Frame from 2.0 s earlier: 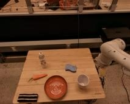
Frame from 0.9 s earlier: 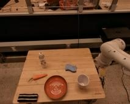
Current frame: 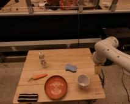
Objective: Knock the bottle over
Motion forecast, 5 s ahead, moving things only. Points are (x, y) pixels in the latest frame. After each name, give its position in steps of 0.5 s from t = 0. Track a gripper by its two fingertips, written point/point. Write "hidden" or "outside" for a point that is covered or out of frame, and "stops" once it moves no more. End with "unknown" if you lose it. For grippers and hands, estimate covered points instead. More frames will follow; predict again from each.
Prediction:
robot gripper: (97, 74)/(91, 56) (96, 72)/(89, 56) (92, 71)/(85, 54) (88, 69)/(81, 53) (85, 67)/(78, 51) (80, 64)/(72, 49) (76, 61)/(68, 47) (74, 60)/(65, 46) (71, 58)/(62, 45) (70, 58)/(61, 45) (68, 58)/(59, 44)

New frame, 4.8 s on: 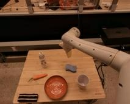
robot gripper: (69, 58)/(59, 44) (67, 57)/(58, 44) (66, 57)/(57, 44) (65, 57)/(55, 44) (63, 56)/(54, 44) (62, 55)/(53, 43) (61, 55)/(51, 43) (59, 54)/(49, 43) (56, 53)/(48, 45) (50, 52)/(46, 48) (46, 51)/(44, 49)

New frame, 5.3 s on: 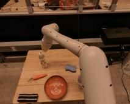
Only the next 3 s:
small clear plastic bottle: (43, 60) (43, 60) (42, 60) (41, 61) (41, 61) (40, 61) (39, 63)
robot gripper: (45, 52)/(42, 49) (43, 53)/(41, 50) (41, 53)/(39, 50) (39, 54)/(37, 51) (39, 55)/(36, 52) (38, 55)/(35, 53) (37, 56)/(35, 53)

